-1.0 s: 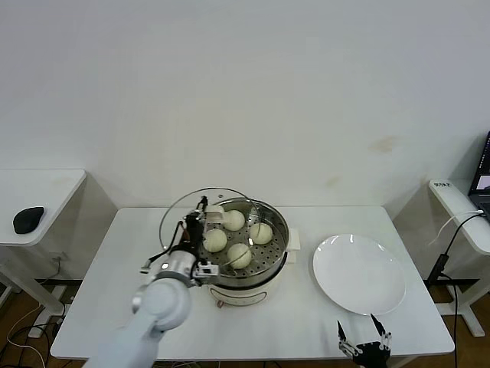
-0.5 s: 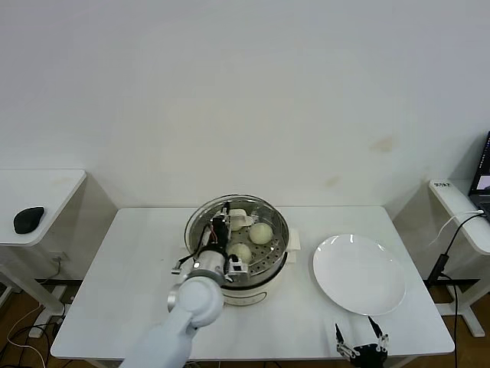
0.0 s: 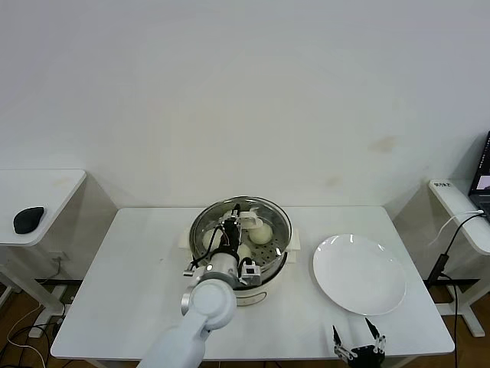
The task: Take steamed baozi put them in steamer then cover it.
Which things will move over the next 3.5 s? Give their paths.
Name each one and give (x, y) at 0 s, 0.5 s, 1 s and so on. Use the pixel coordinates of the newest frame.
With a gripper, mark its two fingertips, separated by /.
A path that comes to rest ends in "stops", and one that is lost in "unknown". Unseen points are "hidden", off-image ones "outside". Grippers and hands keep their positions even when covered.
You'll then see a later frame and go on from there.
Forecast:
robot's left gripper: (238, 204)/(238, 206) (239, 207)/(239, 209) (235, 206)/(235, 208) (236, 207)/(236, 209) (234, 202)/(236, 213) (225, 205)/(232, 228) (169, 225)/(200, 244) (131, 276)/(168, 279)
robot's right gripper: (365, 319)/(334, 326) (363, 320)/(332, 327) (361, 322)/(330, 328) (360, 322)/(330, 329) (358, 321)/(328, 328) (357, 321)/(327, 328) (358, 312)/(327, 319) (358, 309)/(327, 318)

